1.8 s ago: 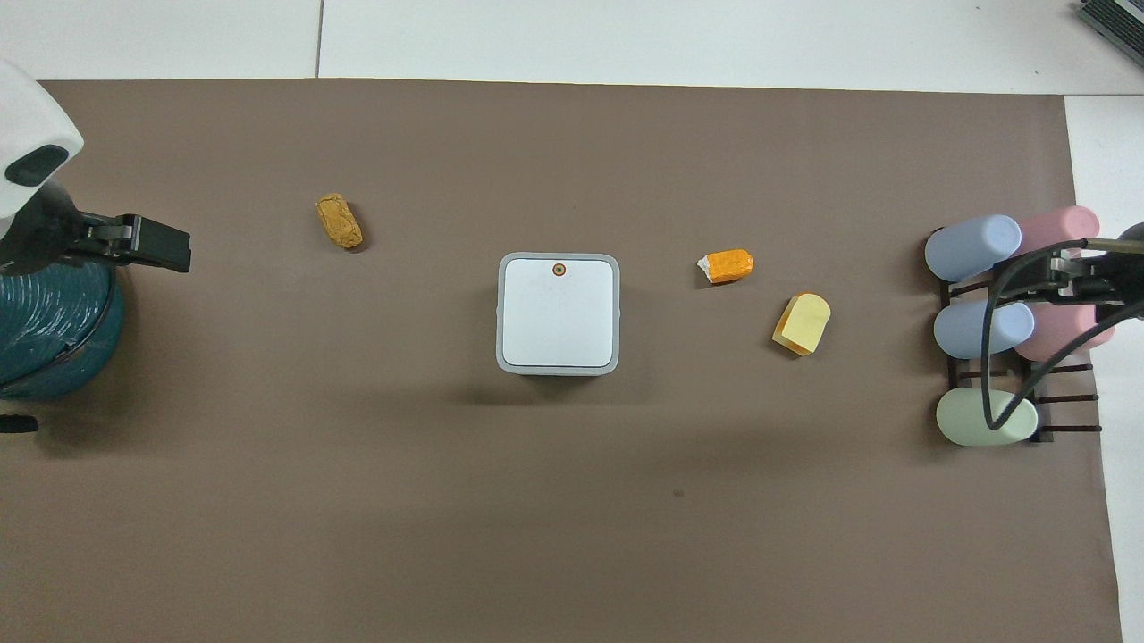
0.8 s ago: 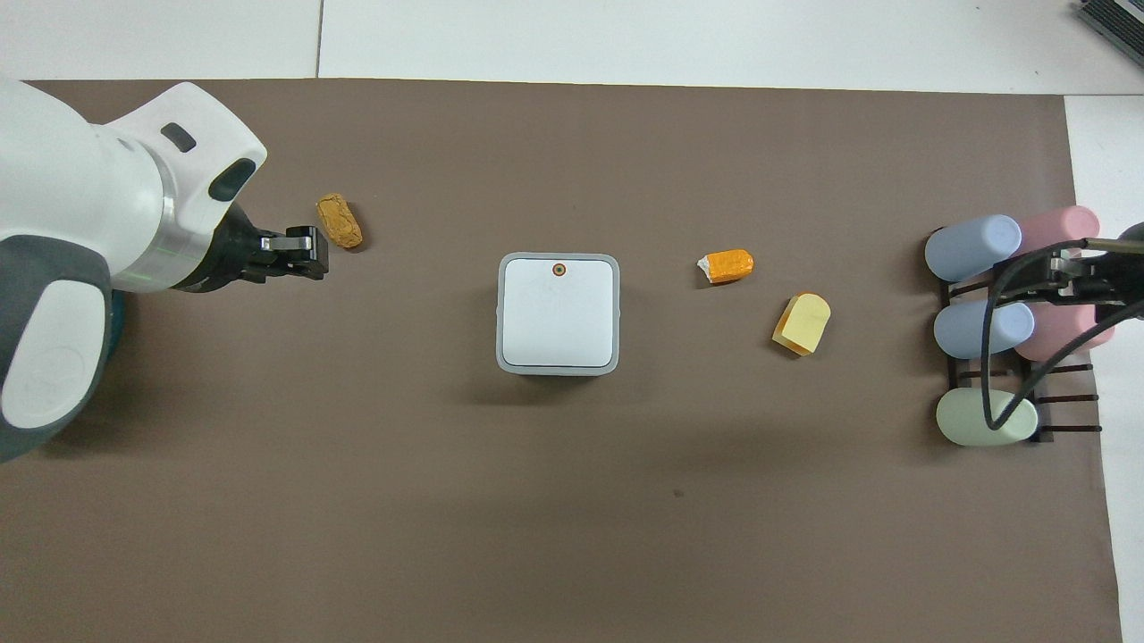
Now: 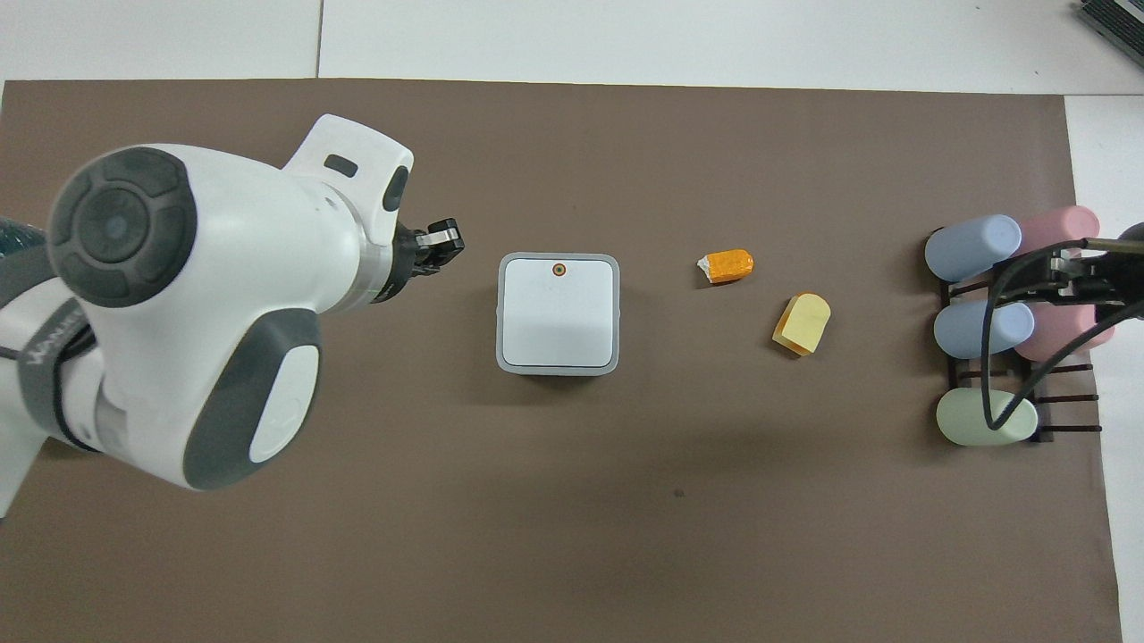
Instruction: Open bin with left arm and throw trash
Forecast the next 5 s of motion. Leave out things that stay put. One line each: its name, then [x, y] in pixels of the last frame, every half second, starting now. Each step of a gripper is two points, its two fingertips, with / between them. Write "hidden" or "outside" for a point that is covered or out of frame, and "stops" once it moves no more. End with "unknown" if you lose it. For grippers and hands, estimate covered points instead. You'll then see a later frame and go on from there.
white bin lid: [558, 313] [558, 313] [558, 313] [558, 313] [558, 313] [558, 344] [558, 355] stops
robot's left gripper: [483, 245]/[482, 246] [515, 231]/[515, 232] [552, 261]/[551, 261] [555, 277]/[554, 277] [557, 276]/[556, 277] [508, 245]/[502, 248] [473, 205]/[406, 233] [365, 169]/[289, 187] [357, 167]/[288, 176] [355, 179]/[292, 184] [358, 206]/[306, 210]
robot's right gripper: [1095, 312]/[995, 298] [1095, 312]/[995, 298] [1096, 312]/[996, 298] [1096, 312]/[996, 298] [1096, 312]/[996, 298] [1096, 311]/[996, 297] [1020, 285]/[931, 274] [881, 284]/[811, 275] [844, 320]/[781, 313] [807, 333]/[774, 329] [794, 310]/[787, 309]

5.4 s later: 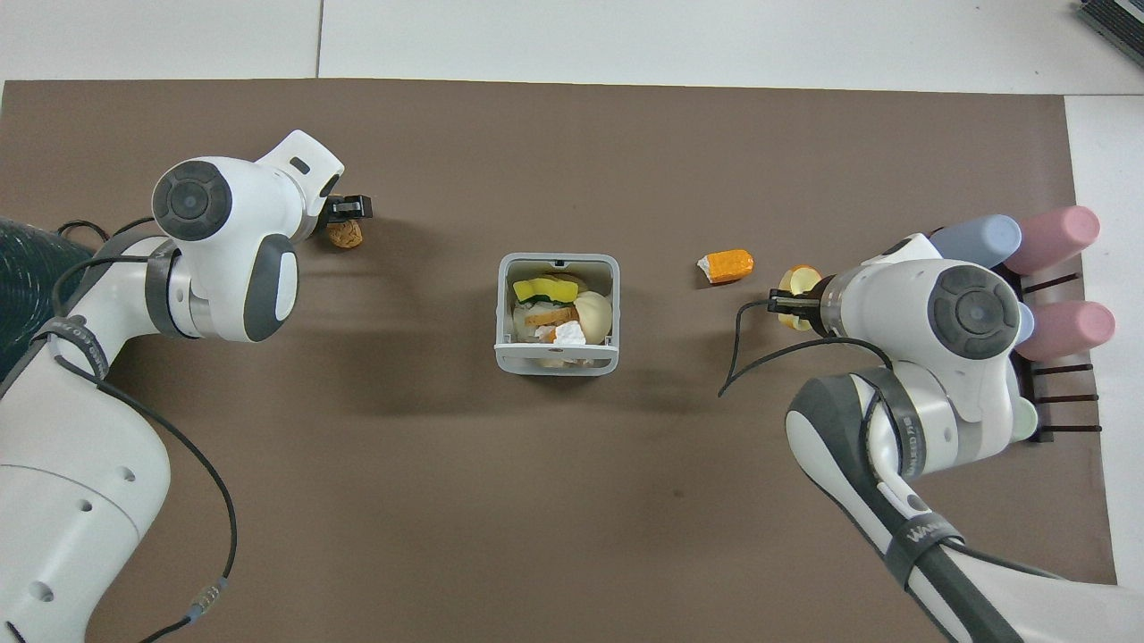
brown bread piece: [341, 223] [347, 207] [383, 197] [418, 210] [443, 216] [494, 230] [535, 295] [539, 313] stops
yellow food wedge: [801, 298] [713, 265] [612, 292] [571, 306] [540, 298] stops
robot's left gripper: [347, 206]/[321, 208] [365, 178]/[337, 182] [392, 171]/[362, 178] [441, 186]/[410, 194] [456, 189]/[425, 198] [504, 202]/[474, 212] [540, 268]/[510, 276] [573, 297]/[522, 307] [562, 244]/[491, 262] [473, 206]/[396, 226] [330, 207]/[243, 209]
robot's right gripper: [797, 284]/[792, 283] [705, 274]/[699, 274] [616, 302]/[611, 301] [589, 325]/[561, 327] [614, 311]/[543, 314] [713, 263]/[642, 257] [790, 251]/[721, 244] [793, 256]/[735, 225] [759, 267]/[718, 219] [751, 298]/[719, 247] [735, 274]/[720, 249]

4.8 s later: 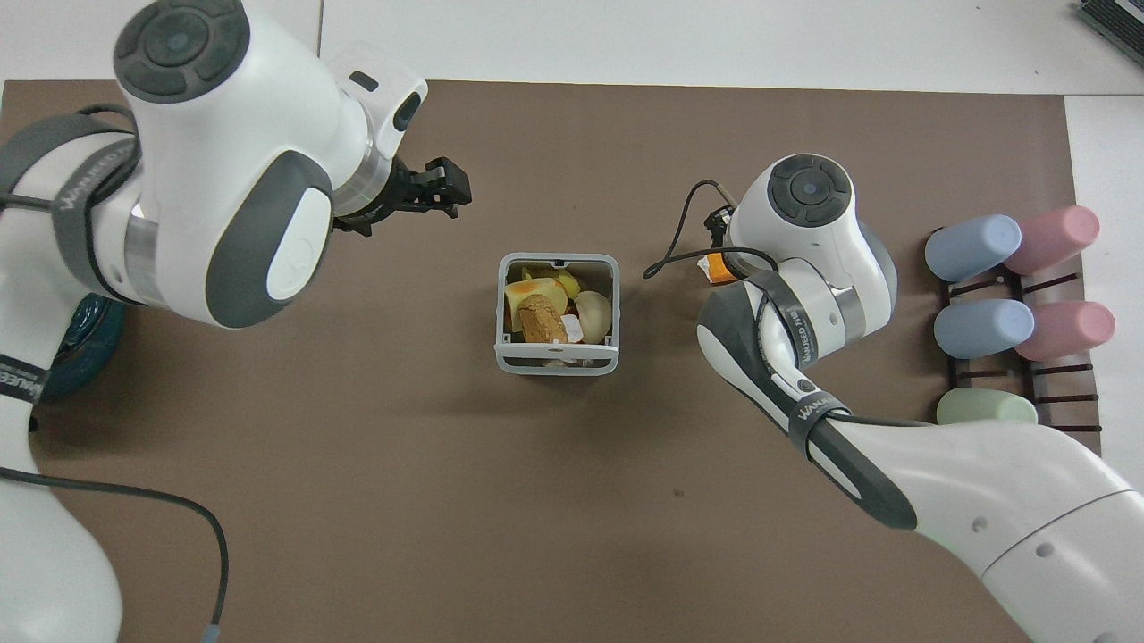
orange piece with white end: [726, 266] [729, 248] [718, 243] [662, 258] [584, 293] stops
robot's left gripper: [396, 207]/[314, 218] [259, 209]/[166, 202] [224, 260]/[125, 252] [222, 245]/[122, 236] [222, 236]/[122, 228] [222, 234]/[122, 225] [222, 233]/[122, 224] [222, 225]/[122, 217] stops
robot's right gripper: [743, 290]/[716, 247] [742, 253]/[729, 229] [700, 256]/[682, 229] [624, 290]/[606, 263] [605, 306]/[587, 279] [608, 313]/[584, 277] [620, 318]/[580, 264] [759, 278]/[698, 225] [890, 295]/[810, 259] [908, 295]/[824, 271] [998, 306]/[909, 289]

